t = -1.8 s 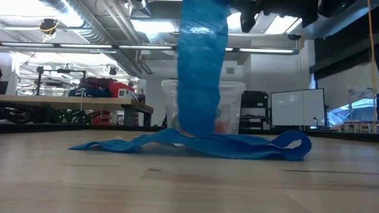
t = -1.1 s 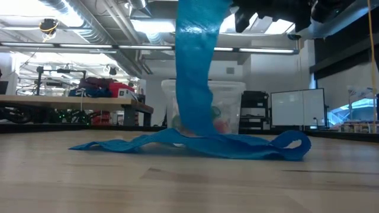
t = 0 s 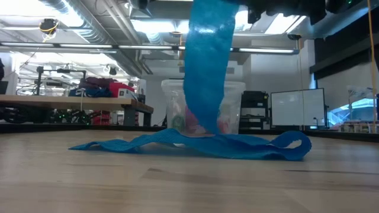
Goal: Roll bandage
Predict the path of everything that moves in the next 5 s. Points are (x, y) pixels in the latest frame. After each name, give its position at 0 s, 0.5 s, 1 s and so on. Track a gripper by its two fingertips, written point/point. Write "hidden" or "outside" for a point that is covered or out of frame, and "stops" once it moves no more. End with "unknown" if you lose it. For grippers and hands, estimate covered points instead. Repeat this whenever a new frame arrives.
blue bandage: (207, 96) (204, 98) (203, 98) (203, 98) (203, 98) (204, 97) (205, 97) (208, 94) (213, 91) stops
robot's left gripper: outside outside (192, 4)/outside outside (187, 3)/outside (192, 3)/outside outside outside outside stops
robot's right gripper: outside outside outside/(229, 0) (227, 4)/(227, 4) (228, 1)/(228, 1) (228, 2)/(228, 3) outside/(225, 2) (252, 10)/(247, 18) (229, 20)/(223, 30) (217, 29)/(212, 39) (208, 33)/(202, 41)

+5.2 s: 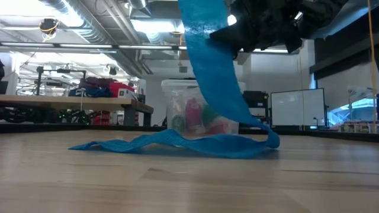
blue bandage: (213, 90) (204, 88) (195, 85) (186, 83) (187, 82) (188, 82) (190, 79) (197, 68) (189, 62) (231, 47) (251, 56)
robot's left gripper: outside outside outside outside outside outside outside outside (173, 4)/(173, 4) (188, 9)/(188, 9) (177, 14)/(177, 14)
robot's right gripper: (209, 36)/(205, 41) (205, 39)/(203, 43) (199, 44)/(203, 52) (199, 43)/(201, 48) (210, 31)/(208, 40) (209, 18)/(207, 27) (192, 35)/(190, 40) outside outside outside outside

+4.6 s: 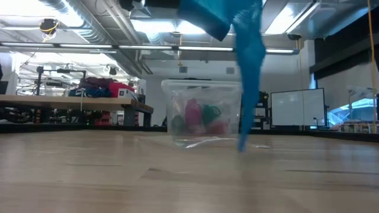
blue bandage: (240, 44) (253, 59) (262, 73) (254, 88) (248, 95) (247, 95) (249, 95) (253, 94) (262, 93) (266, 94) (267, 90)
robot's left gripper: (187, 7)/(187, 7) (176, 13)/(176, 13) outside outside outside outside outside outside outside outside outside
robot's right gripper: outside outside outside outside (266, 35)/(256, 47) (250, 30)/(241, 47) (258, 39)/(249, 51) (241, 41)/(234, 50) (238, 56)/(234, 60) (239, 51)/(238, 51) (236, 22)/(236, 23)

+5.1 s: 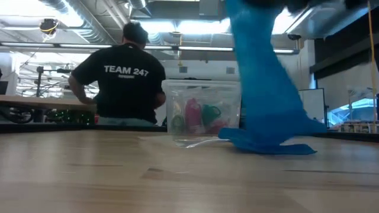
blue bandage: (268, 89) (264, 62) (261, 36) (255, 14) (241, 9) (227, 5) (226, 4) (239, 9) (238, 15) (226, 27) (213, 38)
robot's left gripper: outside outside outside (190, 10)/(190, 10) outside outside outside outside outside outside outside
robot's right gripper: outside outside outside outside outside outside outside/(229, 16) outside/(215, 21) outside outside outside/(265, 9)

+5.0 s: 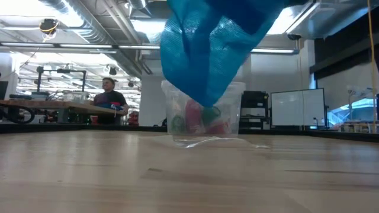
blue bandage: (213, 38) (256, 38) (282, 49) (285, 75) (288, 96) (292, 91) (298, 93) (302, 96) (300, 98) (279, 95) (275, 94)
robot's right gripper: outside/(265, 9) outside outside/(359, 9) outside/(288, 10) outside/(249, 7) outside outside outside outside outside outside

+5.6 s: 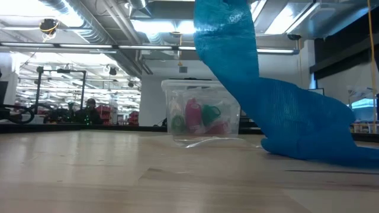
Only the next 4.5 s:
blue bandage: (274, 93) (275, 95) (274, 96) (261, 93) (268, 94) (269, 93) (269, 95) stops
robot's right gripper: outside outside outside outside outside outside outside outside (273, 2)/(274, 8) outside/(249, 11)

